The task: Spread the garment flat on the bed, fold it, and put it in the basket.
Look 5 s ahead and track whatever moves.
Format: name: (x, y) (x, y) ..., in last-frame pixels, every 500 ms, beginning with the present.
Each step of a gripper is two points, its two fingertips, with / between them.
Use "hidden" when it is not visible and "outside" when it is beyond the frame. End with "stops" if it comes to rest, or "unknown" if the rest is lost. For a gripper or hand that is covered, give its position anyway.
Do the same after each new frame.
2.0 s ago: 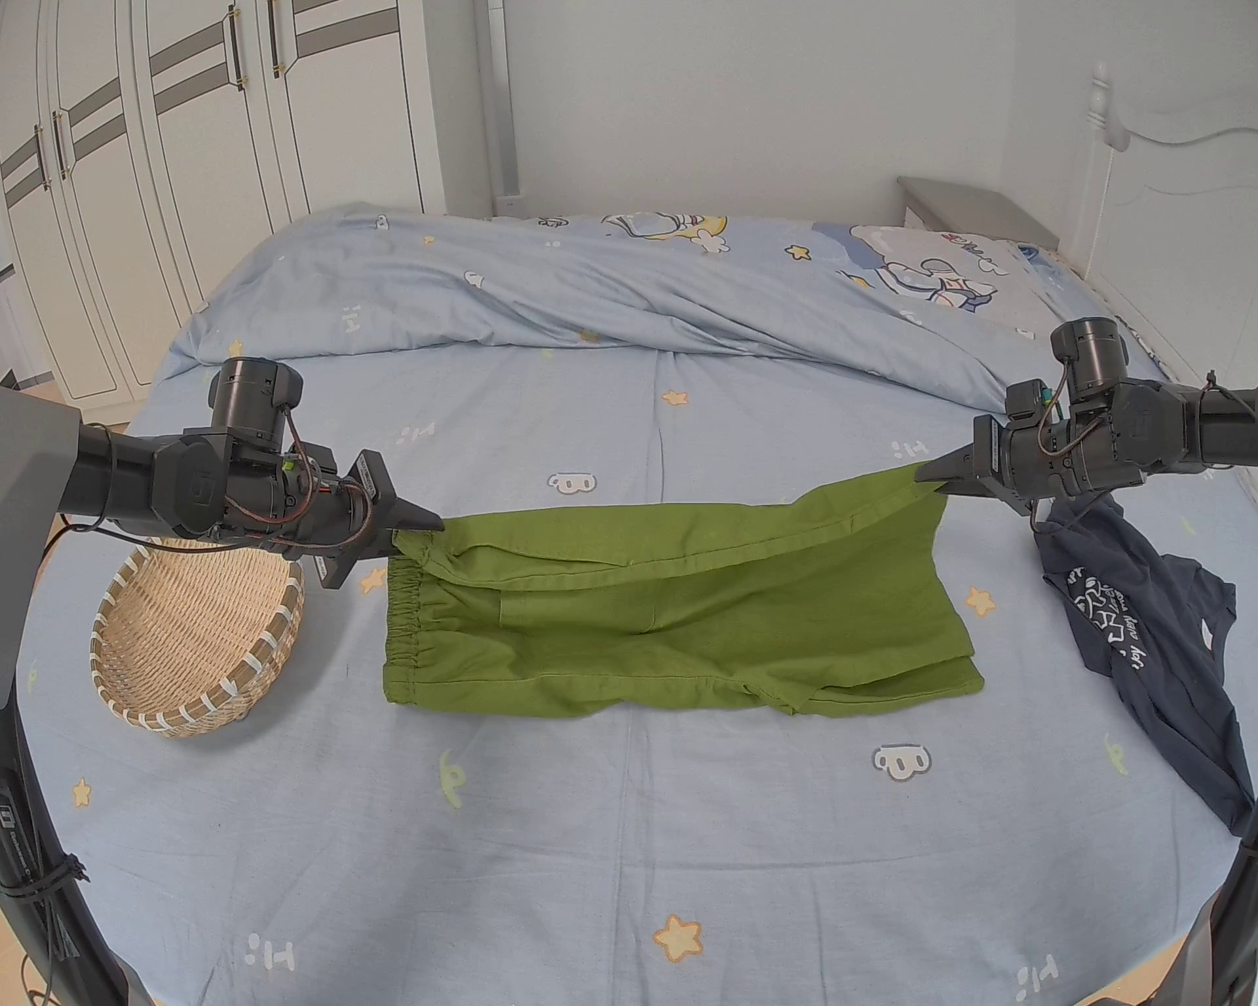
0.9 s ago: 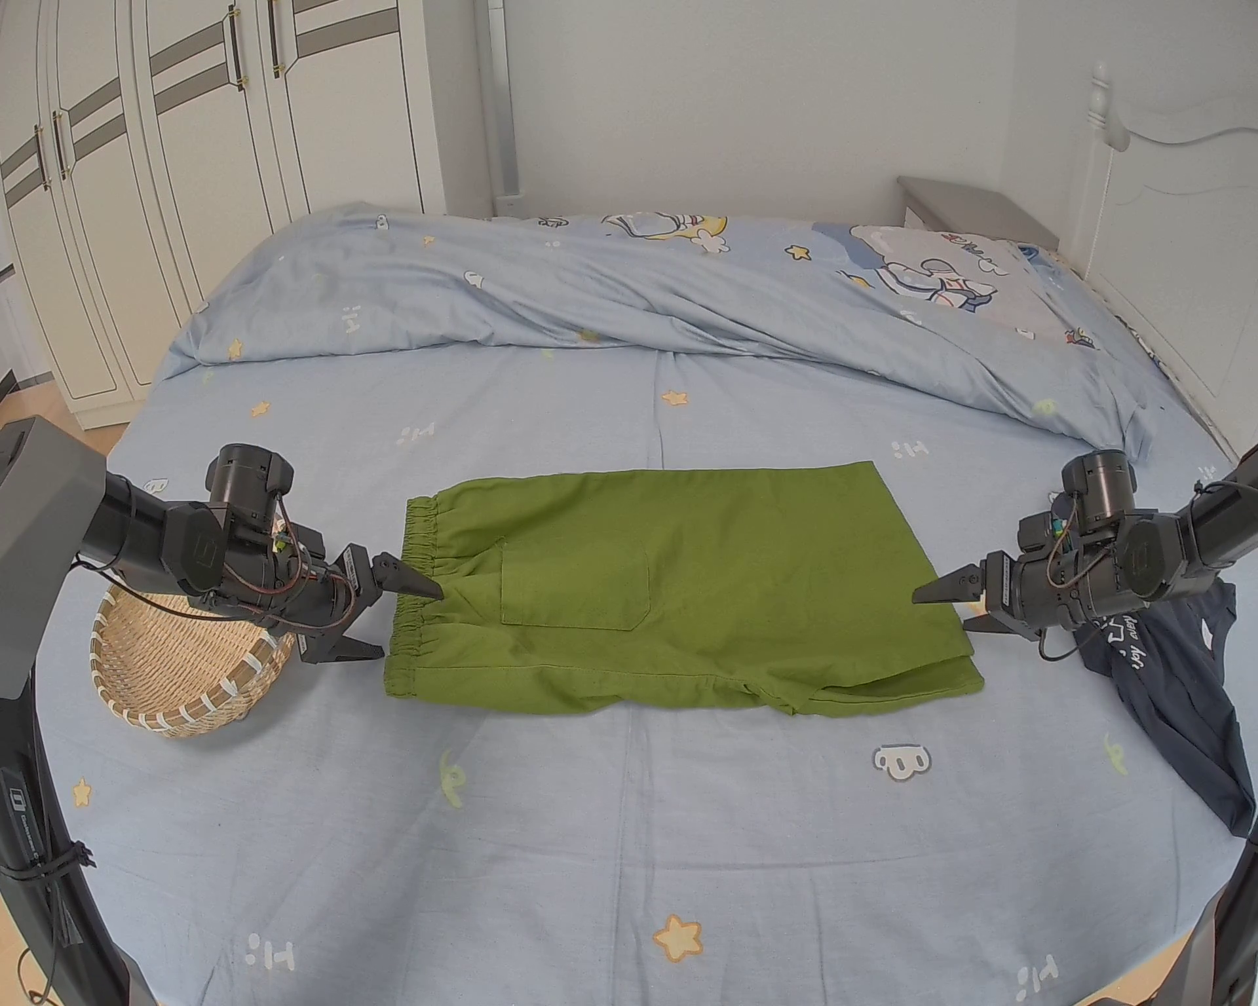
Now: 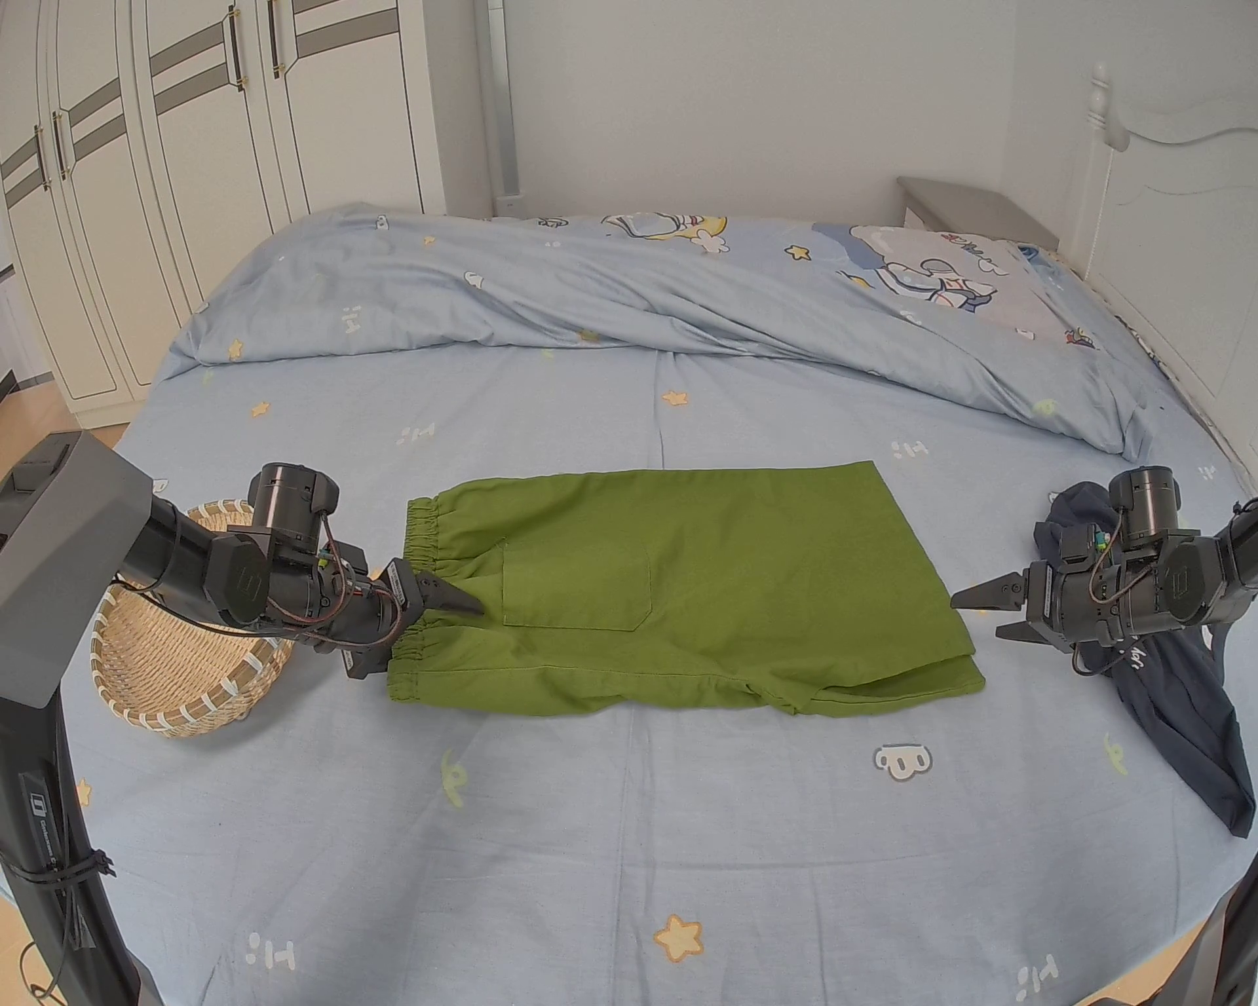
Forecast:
green shorts: (674, 593) (673, 593) (669, 594) (669, 596) (670, 597) (676, 603) (683, 608) (696, 664) (712, 735) (706, 762) (706, 762)
left gripper: (484, 609)/(428, 658) (452, 626)/(443, 633) (448, 621)/(440, 629) (448, 621)/(440, 629) (448, 623)/(440, 631) (453, 628)/(445, 635) (457, 634)/(449, 640) (460, 692)/(452, 698) (446, 772)/(438, 778) (454, 786)/(413, 806) (464, 775)/(400, 811)
right gripper: (949, 601)/(995, 631) (940, 584)/(983, 620) (906, 578)/(945, 616) (880, 591)/(920, 628) (883, 609)/(926, 646) (908, 626)/(934, 650) (933, 643)/(942, 654) (975, 701)/(981, 707) (1010, 782)/(1016, 788) (998, 813)/(1018, 825) (1033, 805)/(1063, 830)

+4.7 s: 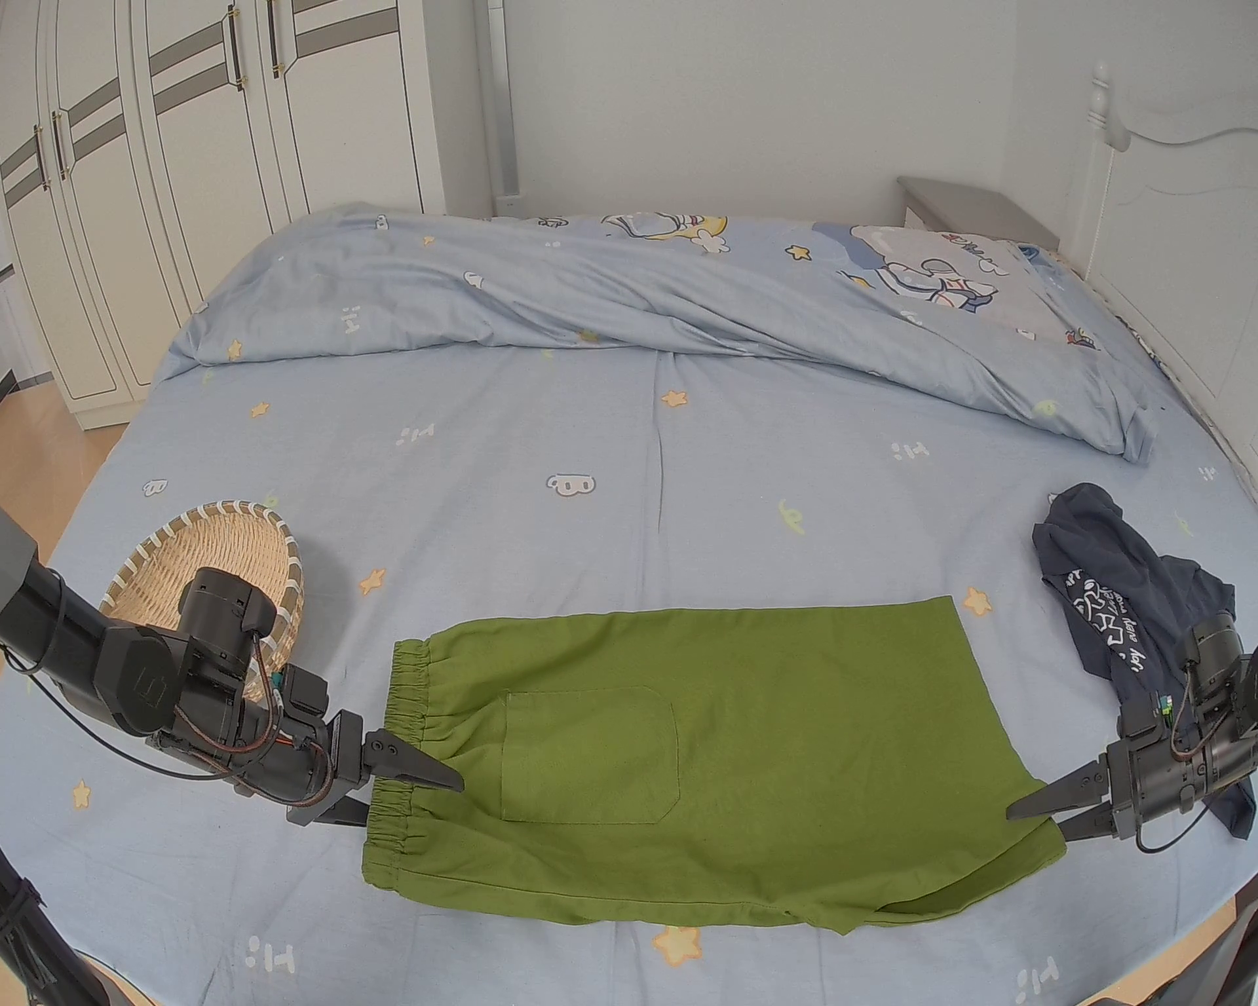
green shorts: (706, 762) (706, 762) (706, 762) (706, 762) (671, 765) (611, 764) (617, 757) (622, 750) (635, 744) (677, 740) (703, 748)
left gripper: (464, 784)/(397, 821) (464, 769)/(402, 805) (478, 758)/(420, 795) (485, 763)/(451, 781) (434, 762)/(419, 771) (358, 735)/(352, 741) (391, 700)/(384, 706) (424, 665)/(416, 671) (476, 640)/(468, 645) (605, 654)/(597, 660) (676, 680)/(668, 686)
right gripper: (1006, 811)/(1040, 835) (1051, 800)/(1079, 827) (1086, 776)/(1114, 806) (1091, 778)/(1113, 809) (1089, 782)/(1108, 815) stops

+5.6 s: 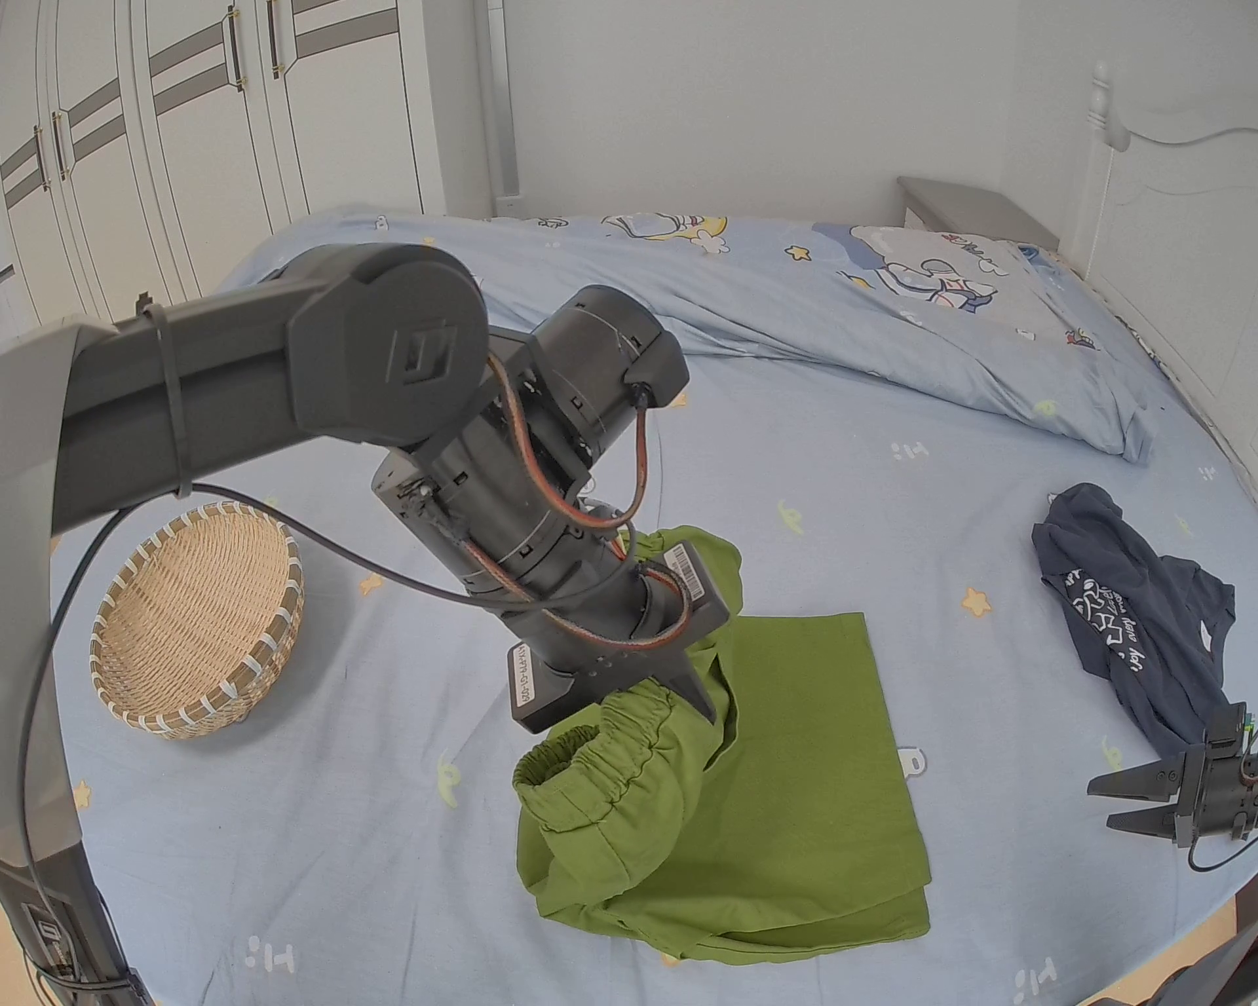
green shorts: (721, 766) (730, 758) (737, 755) (738, 774) (740, 790) stops
left gripper: (714, 719)/(706, 725) (750, 674)/(741, 681) (793, 635)/(768, 652) (864, 619)/(766, 677) (916, 616)/(759, 703) (888, 667)/(733, 733) (752, 672)/(679, 704) (642, 753)/(610, 760) (669, 785)/(631, 784) (715, 794)/(666, 792) (676, 812)/(655, 812)
right gripper: (1087, 788)/(1105, 821) (1086, 789)/(1104, 822) (1085, 790)/(1103, 823) (1085, 791)/(1103, 823) (1085, 792)/(1103, 823) (1085, 792)/(1104, 823) (1083, 793)/(1103, 823) (1078, 800)/(1100, 828) (1074, 807)/(1094, 835) stops

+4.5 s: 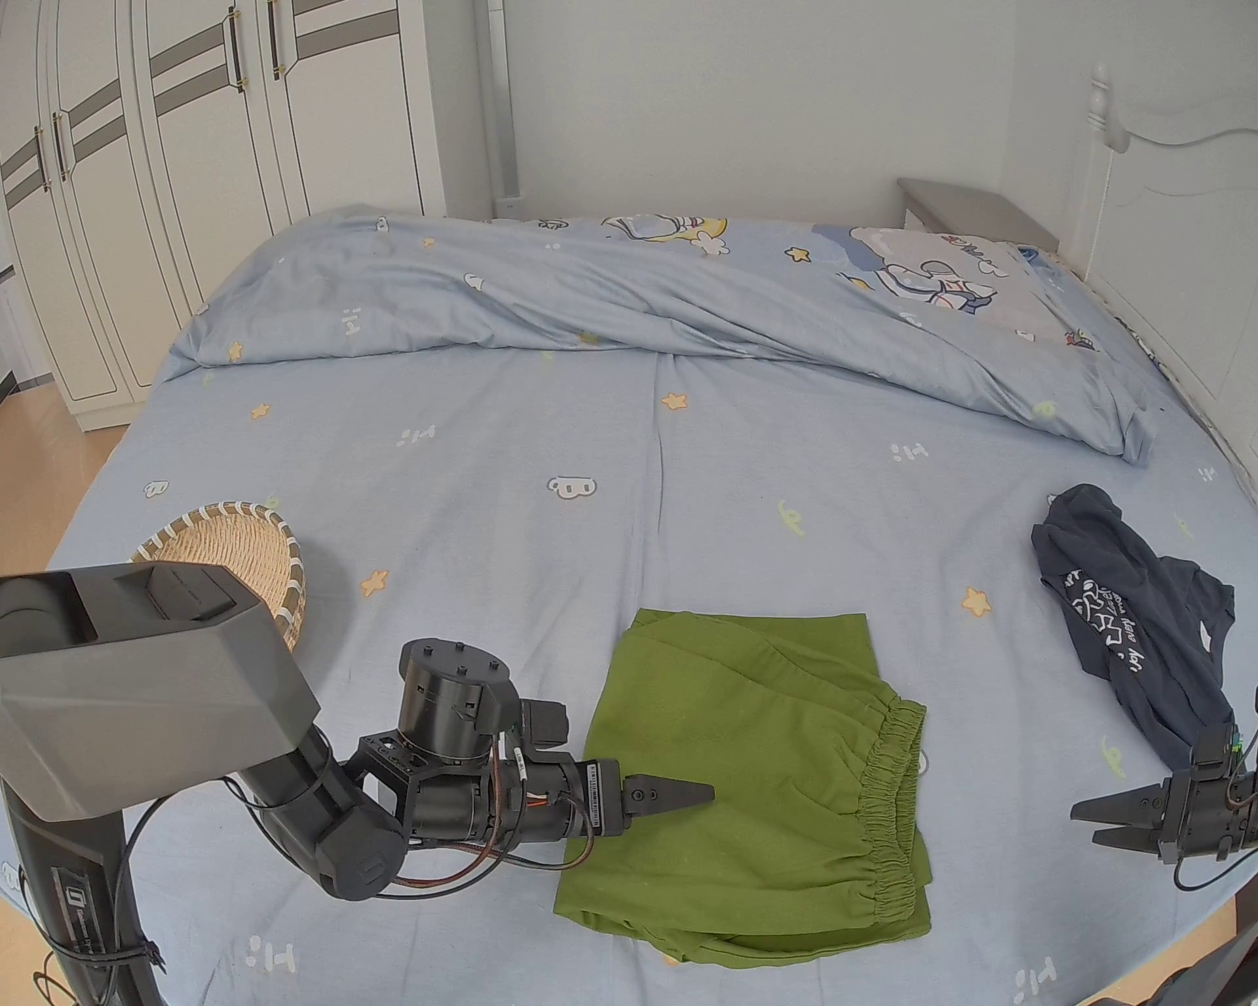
green shorts: (743, 790) (736, 793) (680, 760) (592, 703) (565, 674) (564, 676) (574, 689) (585, 688) (580, 619) (542, 513) (471, 529)
left gripper: (715, 794)/(666, 792) (676, 812)/(655, 812) (616, 747)/(606, 750) (572, 665)/(562, 669) (558, 635)/(548, 639) (561, 634)/(551, 638) (573, 649)/(563, 653) (600, 641)/(590, 645) (604, 547)/(594, 553) (544, 407)/(535, 414) (455, 421)/(447, 429)
right gripper: (1071, 811)/(1091, 839) (1070, 811)/(1091, 839) (1069, 813)/(1091, 839) (1066, 815)/(1088, 839) (1064, 819)/(1085, 842) (1062, 821)/(1083, 844) (1060, 824)/(1083, 848) (1059, 825)/(1082, 849) (1056, 828)/(1078, 852) stops

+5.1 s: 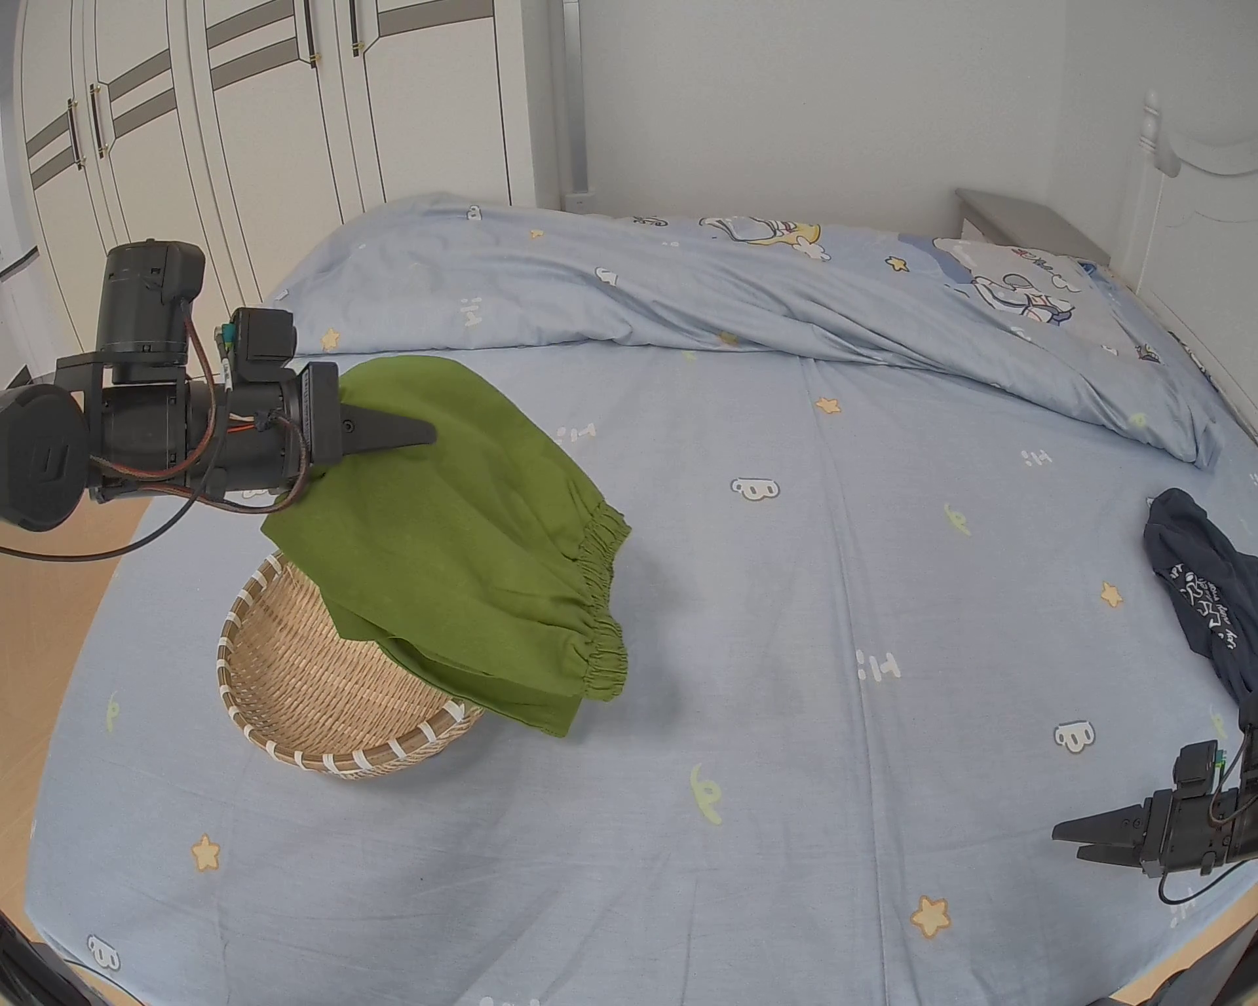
green shorts: (456, 538) (418, 515) (379, 537) (376, 578) (371, 611) (352, 615) stops
left gripper: (436, 432)/(428, 440) (390, 399)/(382, 406) (342, 423)/(334, 431) (318, 482)/(310, 490) (300, 554)/(292, 562) (281, 540)/(246, 573) (227, 482)/(181, 526) (285, 488)/(239, 543) (352, 570)/(305, 613) (318, 511)/(295, 574) (289, 886)/(240, 951)
right gripper: (1052, 833)/(1075, 853) (1049, 837)/(1072, 857) (1046, 840)/(1071, 860) (1046, 841)/(1071, 861) (1043, 844)/(1068, 864) (1042, 846)/(1067, 866) (1042, 847)/(1067, 866) (1042, 847)/(1067, 866) (1042, 849)/(1067, 866) (1042, 849)/(1067, 865) (1040, 896)/(1048, 902)

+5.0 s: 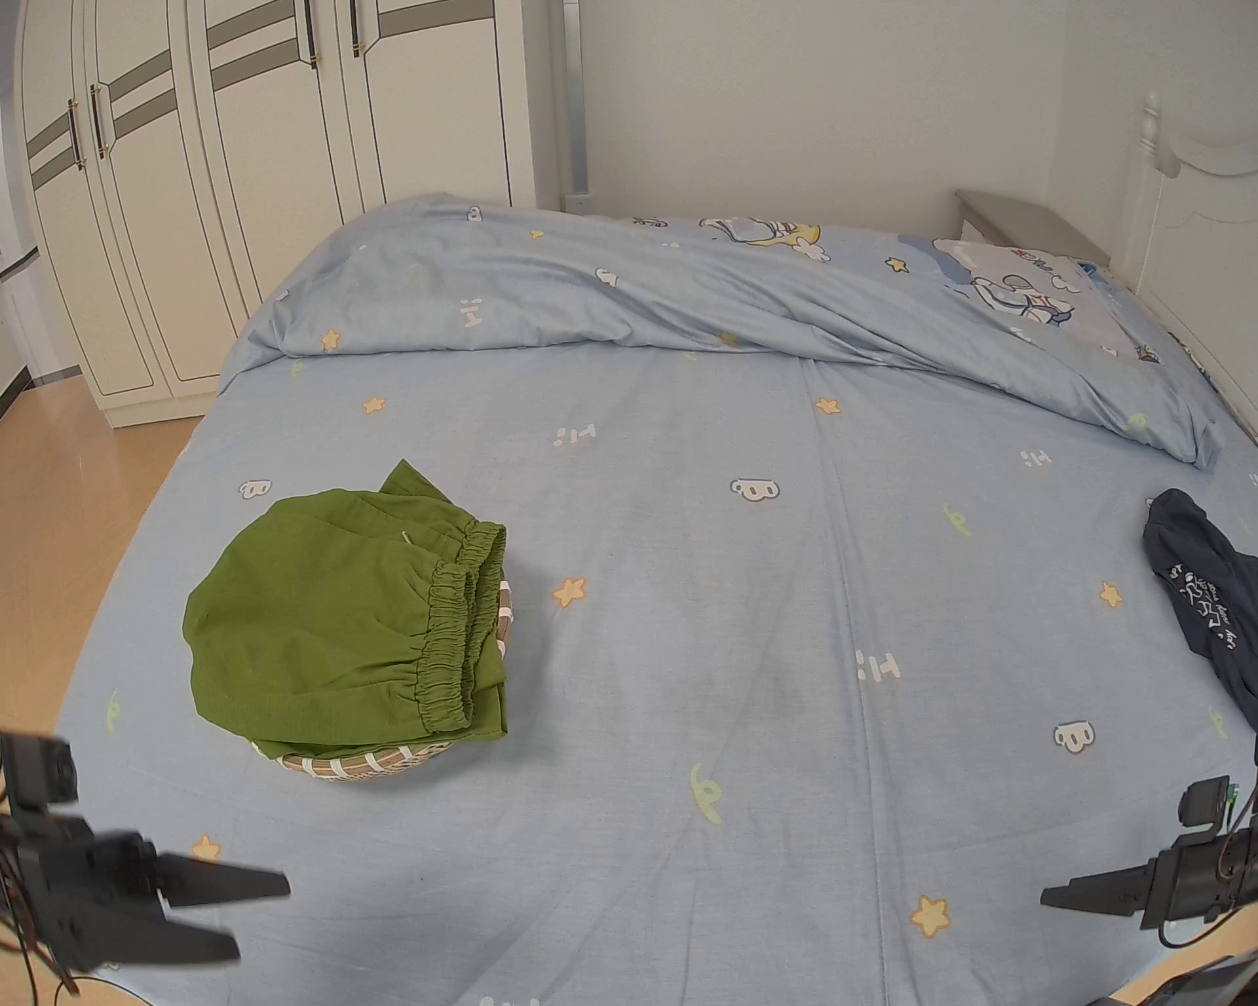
left gripper: (289, 886)/(240, 951) (193, 872)/(218, 938) (90, 849)/(179, 902) (59, 831)/(177, 904) (96, 851)/(204, 929) (45, 837)/(134, 866) (100, 851)/(201, 925) (49, 846)/(140, 876) (54, 847)/(148, 888) (64, 849)/(163, 904) (63, 849)/(161, 904)
right gripper: (1040, 896)/(1048, 902) (1115, 886)/(1083, 929) (1203, 863)/(1130, 921) (1211, 847)/(1257, 865) (1223, 800)/(1138, 861) (1257, 790)/(1225, 792) (1257, 806)/(1197, 817) (1257, 806)/(1195, 817) (1236, 812)/(1166, 838) (1220, 813)/(1146, 852) (1223, 804)/(1150, 851)

